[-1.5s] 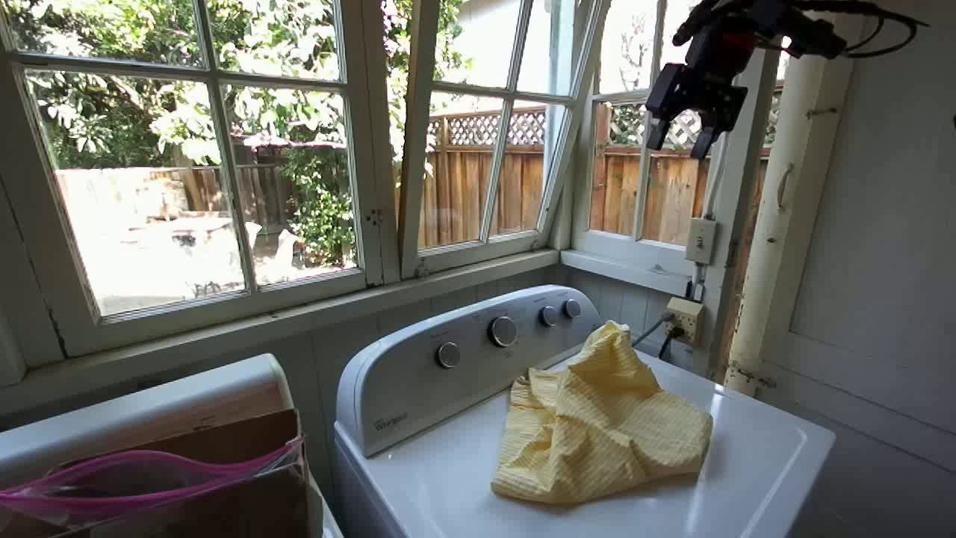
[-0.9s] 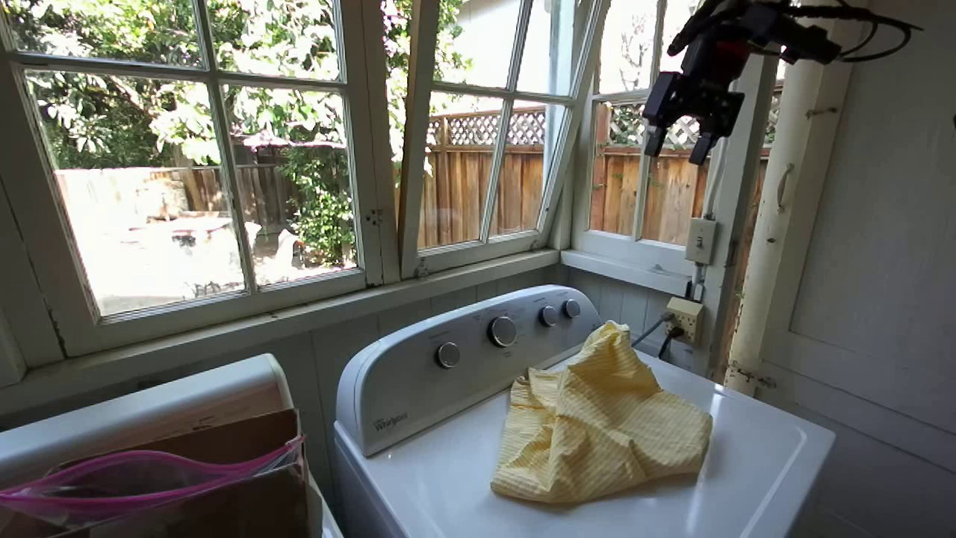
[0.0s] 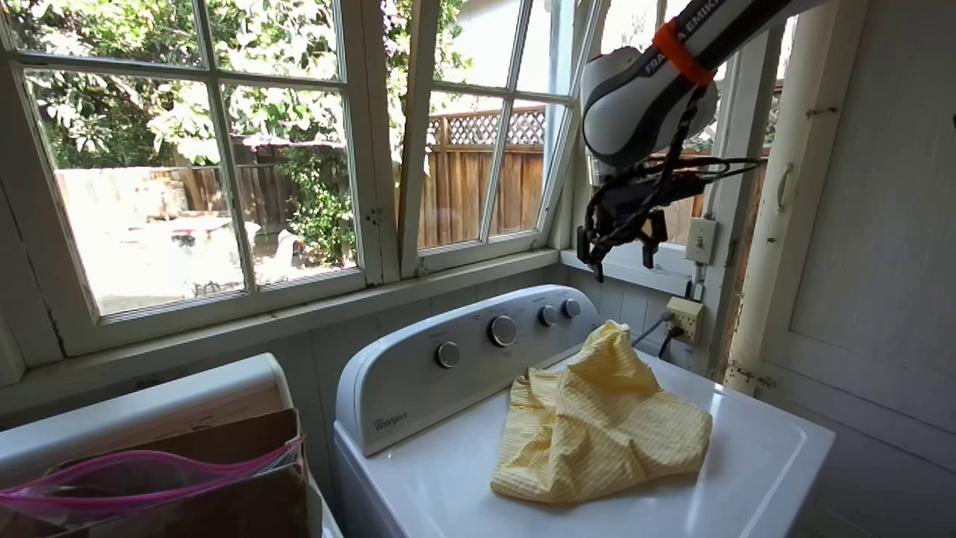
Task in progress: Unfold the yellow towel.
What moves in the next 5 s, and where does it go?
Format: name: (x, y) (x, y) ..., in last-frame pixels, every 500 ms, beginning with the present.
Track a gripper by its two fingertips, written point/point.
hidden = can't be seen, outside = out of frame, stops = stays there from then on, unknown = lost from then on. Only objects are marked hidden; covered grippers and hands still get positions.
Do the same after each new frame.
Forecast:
gripper: (648, 267)/(603, 281) (606, 290)/(564, 303) (560, 335)/(523, 355) (554, 343)/(518, 365) (552, 362)/(513, 383) (525, 396)/(483, 415) (535, 406)/(494, 421) (540, 407)/(499, 422) (542, 413)/(501, 427) (538, 421)/(499, 431) (534, 427)/(509, 432)

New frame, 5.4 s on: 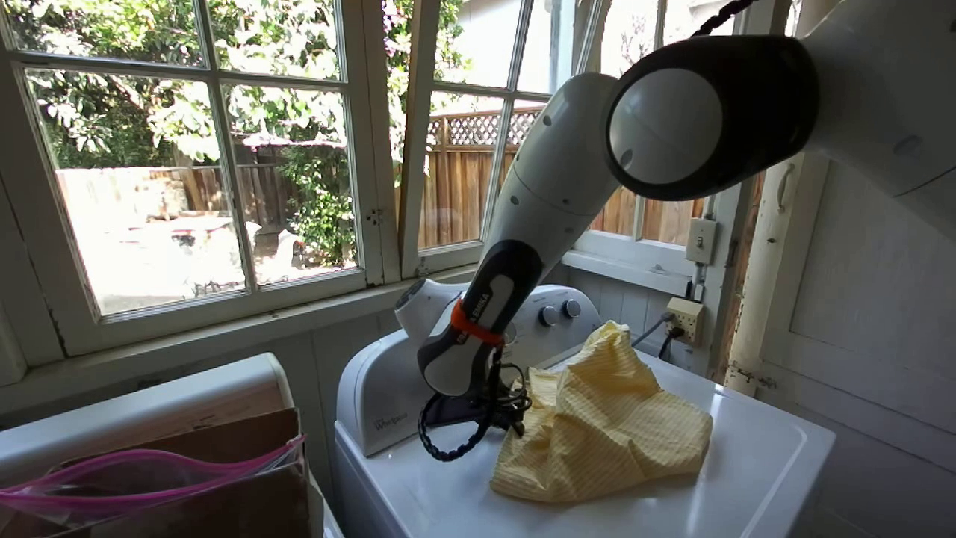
yellow striped towel: (599, 427) (582, 421) (561, 411) (540, 400) (514, 365) (521, 351) (532, 358) (535, 349) (550, 320) (576, 299) (613, 264)
gripper: (522, 430)/(515, 431) (506, 416)/(503, 417) (500, 374)/(497, 374) (492, 351)/(489, 351) (492, 288)/(490, 288) (509, 247)/(507, 247) (515, 256)/(512, 257) (515, 235)/(513, 236) (546, 201)/(544, 201) (603, 163)/(601, 163) (645, 99)/(642, 98)

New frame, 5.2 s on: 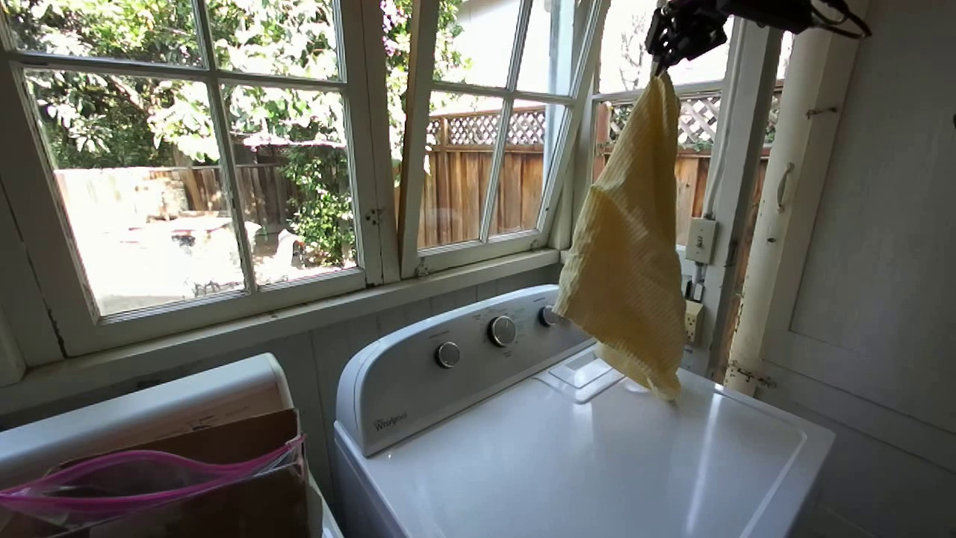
yellow striped towel: (627, 250) (622, 281) (566, 333) (558, 340) (551, 348) (548, 358) (551, 392) (558, 446) (562, 471) stops
gripper: (657, 75)/(654, 74) (614, 109)/(611, 108) (561, 176)/(559, 175) (550, 180)/(548, 178) (519, 201)/(519, 199) (519, 218)/(519, 216) (501, 256)/(502, 253) (525, 292)/(532, 275) (542, 266)/(548, 245) (575, 291)/(572, 291) (582, 293)/(572, 294)

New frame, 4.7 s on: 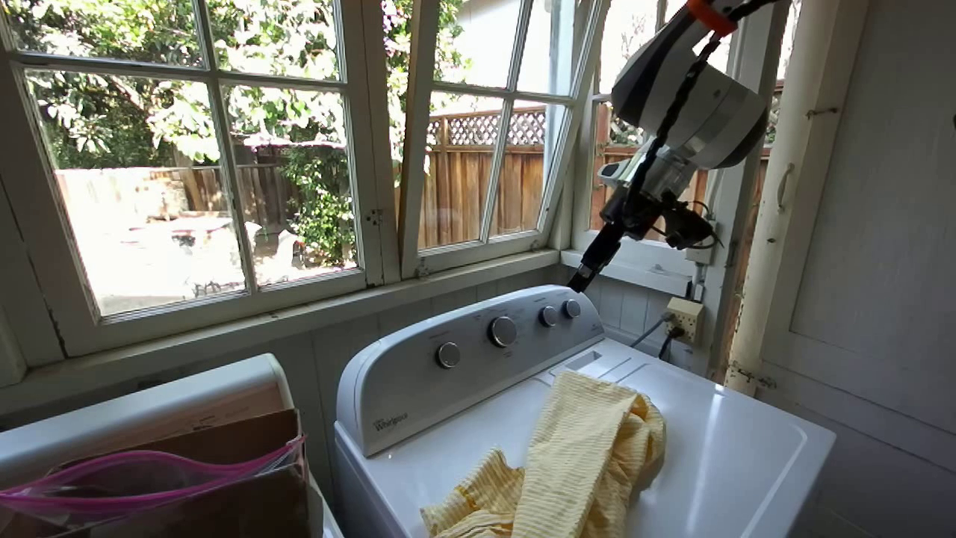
gripper: (578, 291)/(575, 292) (586, 295)/(568, 300) (617, 305)/(588, 316) (636, 318)/(604, 330) (675, 345)/(635, 354) (678, 349)/(637, 357) (664, 378)/(617, 379) (639, 403)/(591, 388) (633, 398)/(591, 374) (641, 403)/(599, 383) (621, 414)/(598, 404)

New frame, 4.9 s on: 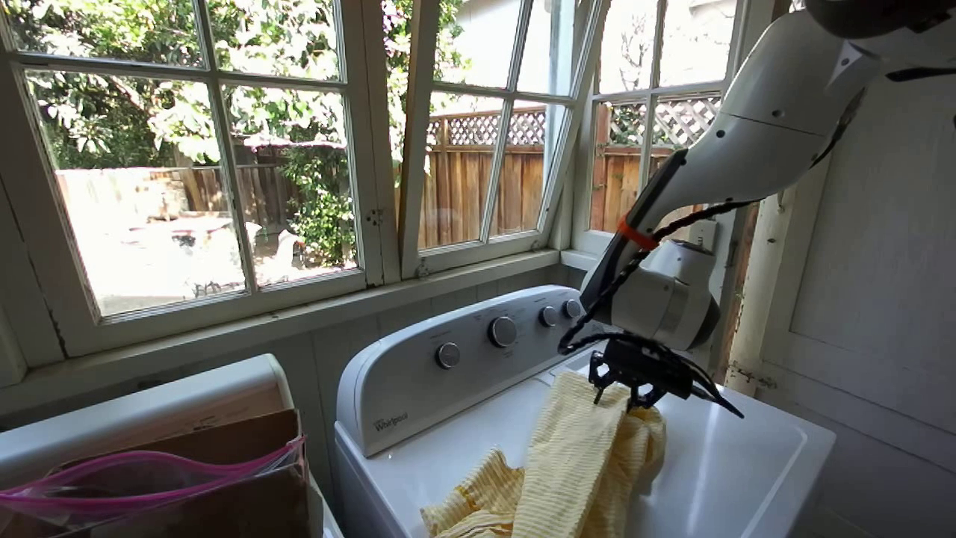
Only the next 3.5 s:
yellow striped towel: (562, 471) (563, 471) (570, 466) (580, 453) (605, 451) (609, 456) (609, 462) (608, 468)
gripper: (623, 414)/(596, 402) (612, 406)/(611, 406) (619, 383)/(619, 382) (640, 335)/(639, 335) (706, 336)/(706, 336) (734, 355)/(733, 355) (745, 360)/(736, 361) (711, 340)/(673, 340)

